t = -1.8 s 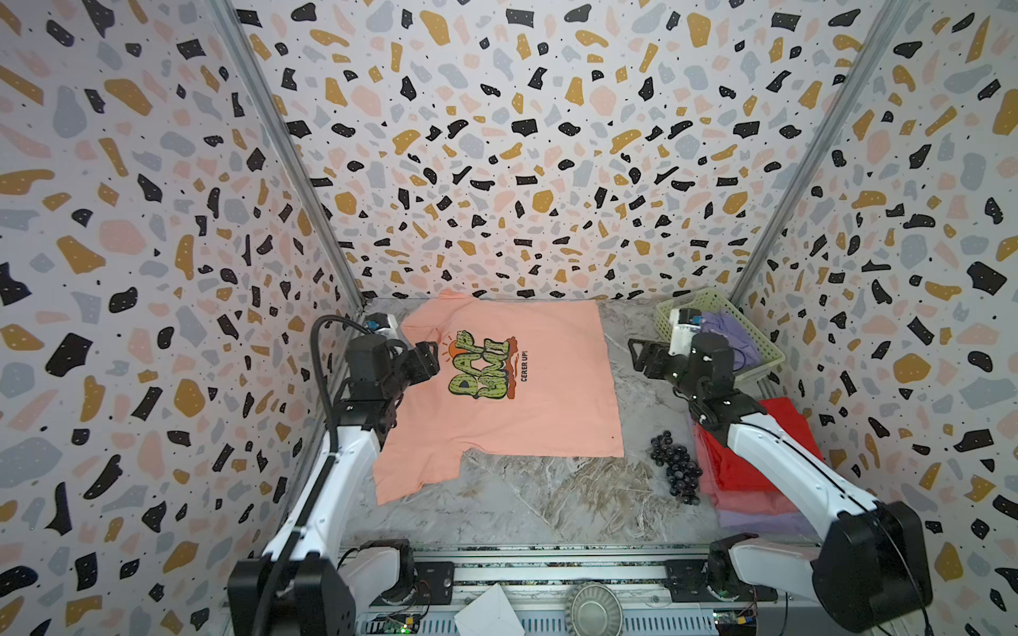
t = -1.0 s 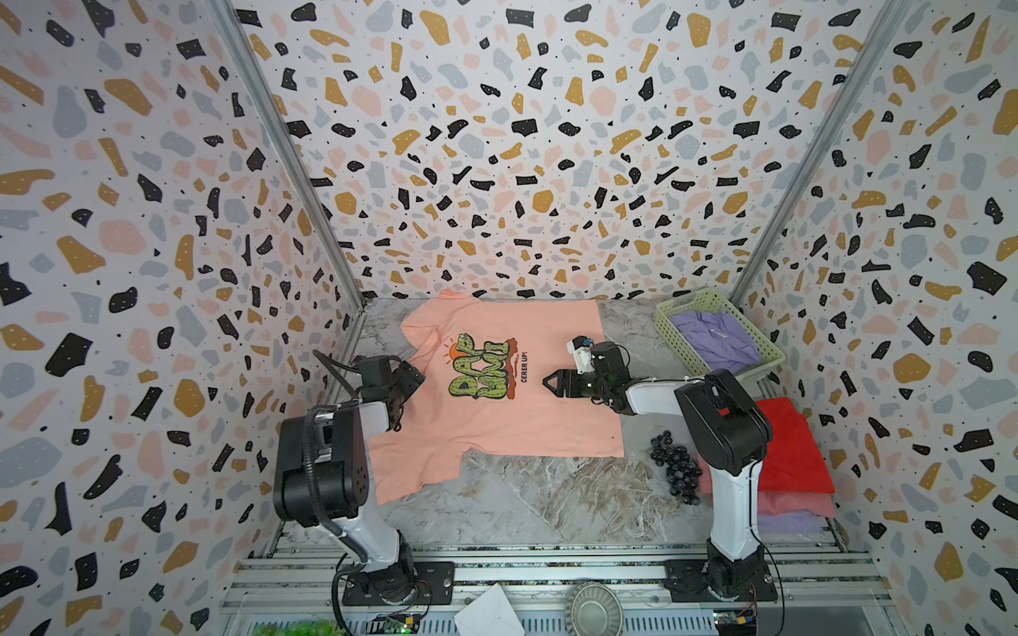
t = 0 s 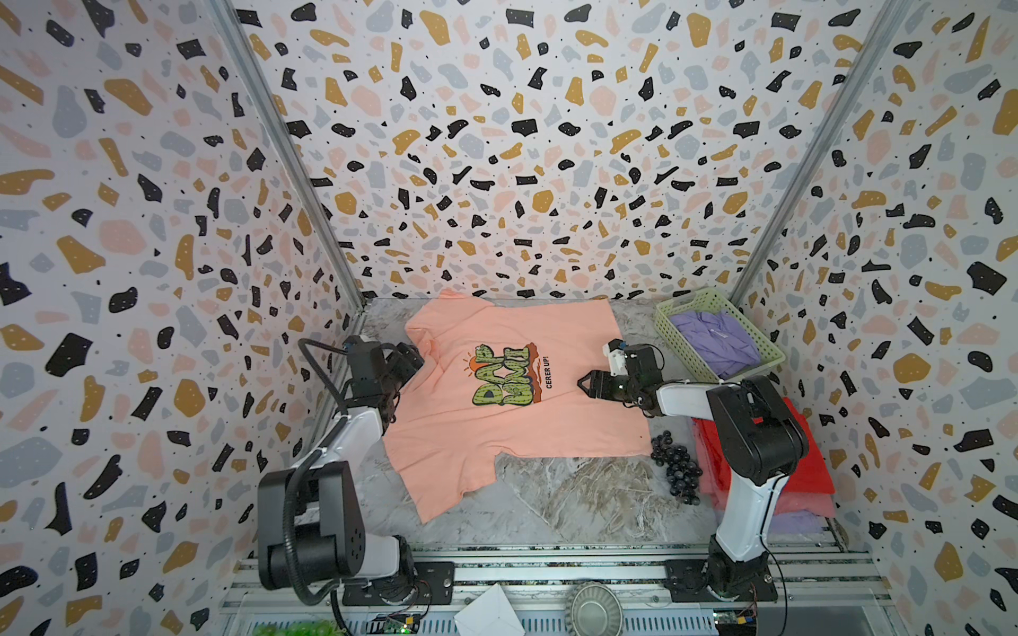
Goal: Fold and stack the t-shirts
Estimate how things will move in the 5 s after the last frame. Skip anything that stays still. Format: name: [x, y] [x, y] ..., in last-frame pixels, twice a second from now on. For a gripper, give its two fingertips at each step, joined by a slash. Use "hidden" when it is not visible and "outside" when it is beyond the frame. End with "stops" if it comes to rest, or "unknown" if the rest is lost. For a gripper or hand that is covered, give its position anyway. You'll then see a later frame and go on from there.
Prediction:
peach graphic t-shirt: [509, 390] [509, 390] [504, 390] [504, 391] [504, 391] [508, 373] [510, 367] [511, 366] [511, 366] [509, 375] [508, 391]
left gripper: [412, 347]/[423, 363] [422, 348]/[434, 361] [398, 366]/[410, 377] [409, 340]/[423, 355] [425, 335]/[437, 350] [433, 313]/[446, 327] [432, 309]/[444, 323] [432, 325]/[445, 340] [434, 345]/[448, 360] [425, 371]/[440, 386] [411, 401]/[425, 416]
right gripper: [577, 380]/[585, 394] [570, 367]/[578, 382] [571, 367]/[579, 382] [571, 367]/[579, 382] [577, 375]/[585, 390] [582, 361]/[590, 376] [587, 359]/[595, 374] [588, 360]/[596, 375] [587, 361]/[596, 376] [585, 376]/[595, 392] [581, 401]/[592, 416]

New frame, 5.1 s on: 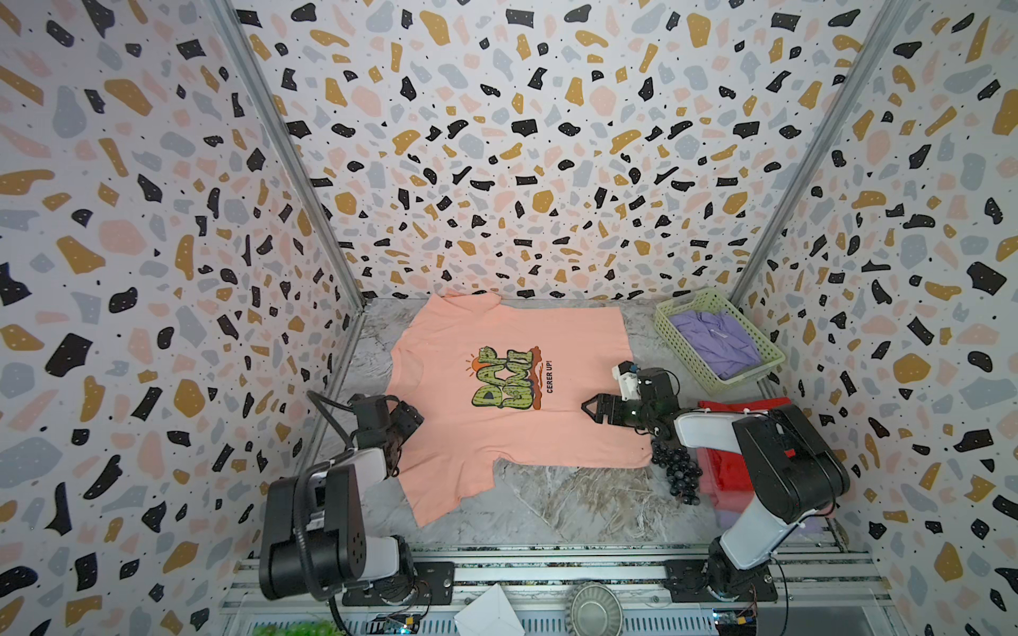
peach graphic t-shirt: [507, 393] [505, 402] [504, 404] [503, 407] [498, 417] stops
left gripper: [409, 405]/[423, 420] [410, 379]/[423, 395] [428, 326]/[441, 340] [430, 328]/[443, 343] [421, 346]/[436, 362] [416, 336]/[431, 354] [424, 304]/[436, 323] [428, 300]/[438, 318] [435, 303]/[444, 320] [440, 306]/[446, 321] [443, 313]/[447, 321]
right gripper: [581, 404]/[592, 420] [579, 375]/[590, 393] [577, 343]/[585, 359] [572, 348]/[579, 364] [569, 371]/[577, 387] [576, 368]/[584, 383] [588, 336]/[593, 350] [587, 329]/[592, 342] [588, 324]/[594, 338] [591, 327]/[595, 340] [595, 335]/[596, 343]

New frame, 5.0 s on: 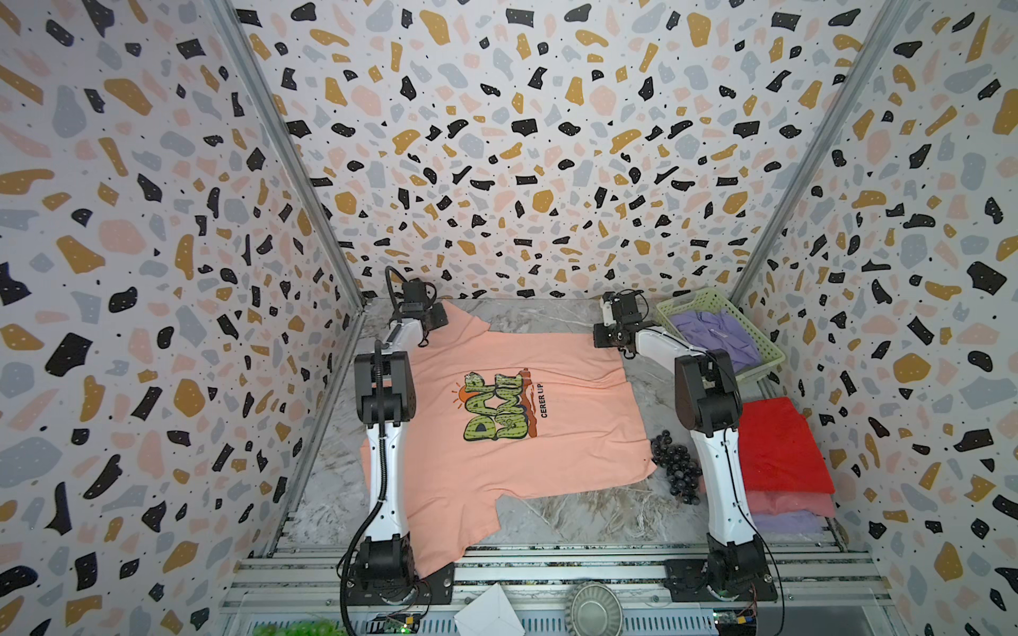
peach graphic t-shirt: [495, 425] [495, 422] [495, 424] [495, 432] [495, 442] [495, 442] [497, 429] [502, 400] [504, 388] stops
left gripper: [444, 313]/[447, 321] [432, 306]/[436, 314] [421, 320]/[424, 328] [412, 348]/[417, 359] [405, 375]/[415, 391] [420, 381]/[431, 400] [429, 378]/[439, 394] [435, 350]/[445, 365] [427, 360]/[438, 375] [415, 406]/[426, 420] [418, 447]/[429, 459]
right gripper: [595, 335]/[596, 343] [601, 332]/[602, 341] [609, 337]/[610, 347] [614, 336]/[618, 352] [614, 329]/[624, 354] [597, 351]/[607, 369] [589, 361]/[597, 374] [591, 344]/[598, 356] [607, 339]/[613, 357] [621, 373]/[629, 394] [627, 409]/[635, 429]

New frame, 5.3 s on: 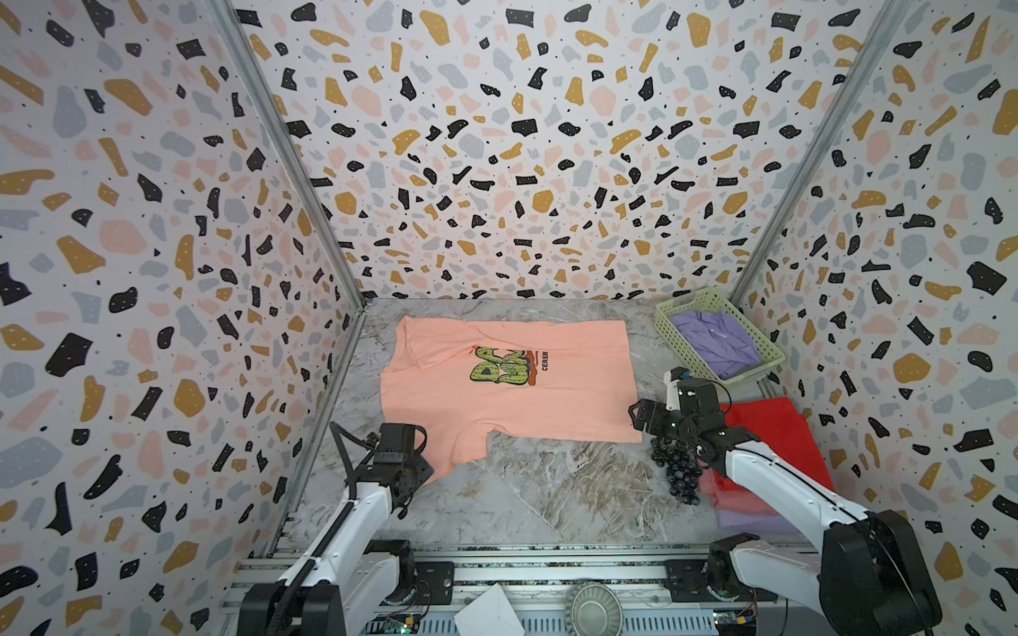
peach graphic t-shirt: [504, 388] [504, 388] [504, 388] [506, 382] [509, 361] [509, 357] stops
left gripper: [423, 460]/[434, 472] [431, 455]/[439, 464] [435, 454]/[441, 461] [431, 428]/[436, 436] [432, 371]/[437, 379] [429, 343]/[436, 355] [425, 320]/[433, 335] [437, 324]/[450, 343] [449, 333]/[461, 351] stops
right gripper: [628, 409]/[636, 429] [626, 425]/[632, 440] [628, 432]/[630, 441] [629, 422]/[631, 429] [633, 382]/[633, 390] [631, 363]/[634, 373] [628, 345]/[636, 359] [592, 362]/[603, 376] [562, 364]/[573, 377] [548, 354]/[559, 366] [546, 327]/[556, 342]

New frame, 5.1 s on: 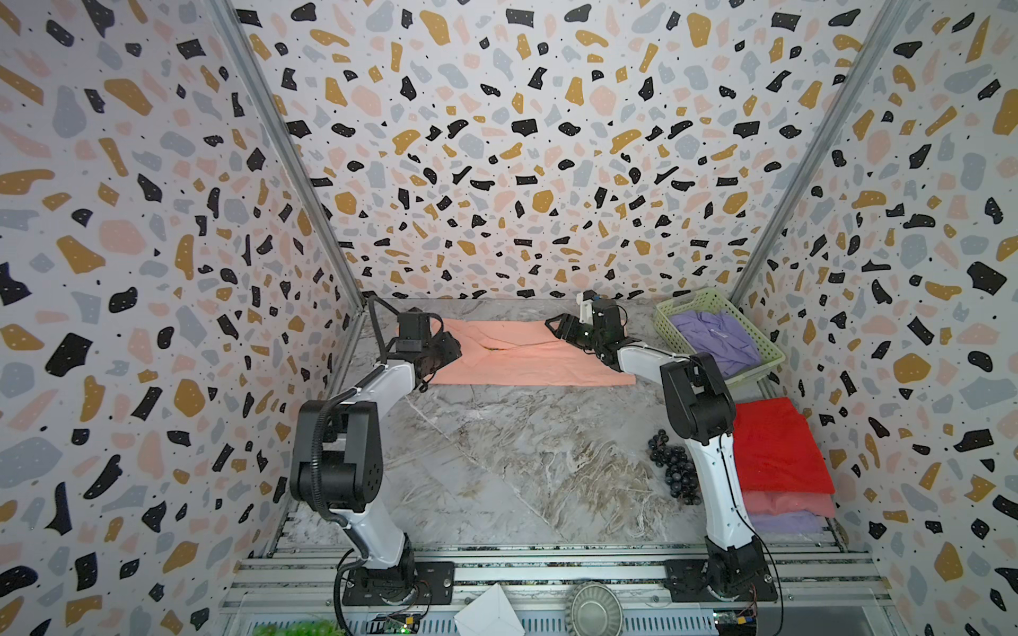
peach graphic t-shirt: [509, 353] [509, 353] [509, 353] [526, 374] [545, 409] [542, 414] stops
left gripper: [450, 334]/[461, 353] [453, 339]/[464, 358] [453, 340]/[466, 358] [482, 329]/[492, 344] [526, 323]/[533, 337] [531, 324]/[537, 339] [534, 323]/[538, 340] [522, 316]/[523, 337] [499, 437]/[499, 463] [498, 491]/[499, 512] [502, 490]/[506, 510]
right gripper: [546, 321]/[555, 337] [571, 331]/[577, 345] [574, 337]/[581, 351] [562, 391]/[573, 405] [540, 460]/[554, 474] [534, 475]/[550, 490] [533, 484]/[550, 501] [550, 471]/[574, 493] [593, 485]/[611, 507] [606, 496]/[624, 518] [609, 505]/[627, 527]

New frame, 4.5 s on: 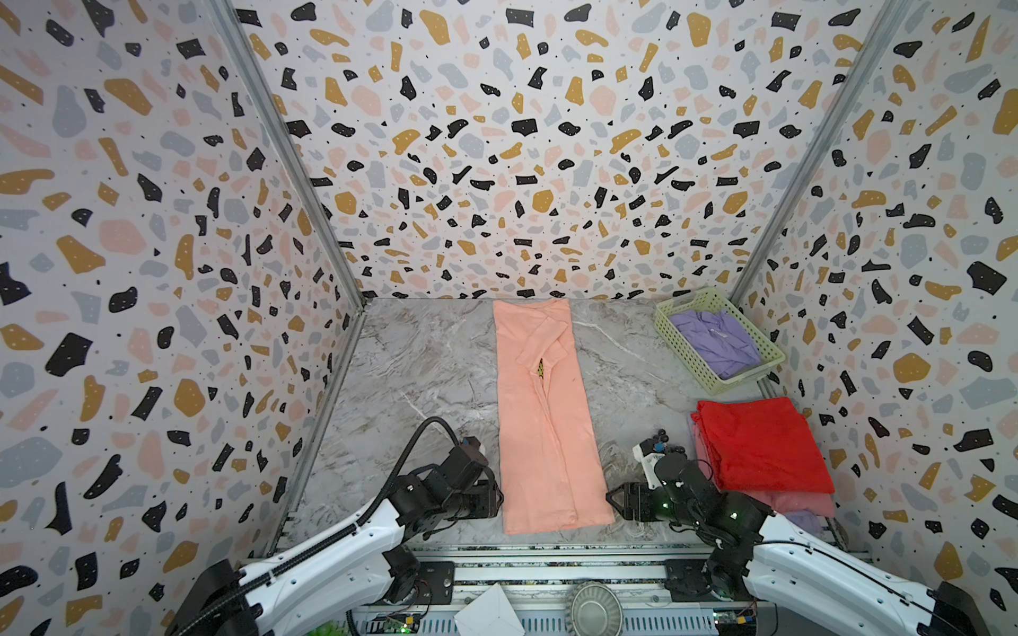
peach graphic t-shirt: [547, 418] [547, 418] [547, 418] [547, 418] [547, 418] [547, 418] [547, 418] [547, 418] [546, 418] [543, 396] [540, 372]
left gripper: [498, 491]/[499, 512] [502, 490]/[506, 510] [507, 488]/[512, 507] [504, 490]/[509, 509] [501, 490]/[506, 509] [498, 491]/[503, 510] [508, 506]/[513, 521] [509, 518]/[512, 529] [512, 512]/[514, 521] [520, 444]/[520, 450] [506, 368]/[509, 378]
right gripper: [606, 496]/[624, 518] [609, 505]/[627, 527] [612, 515]/[631, 535] [611, 515]/[631, 536] [611, 515]/[631, 537] [612, 515]/[631, 536] [606, 512]/[624, 530] [606, 515]/[618, 528] [605, 509]/[610, 517] [587, 440]/[591, 448] [574, 365]/[579, 375]

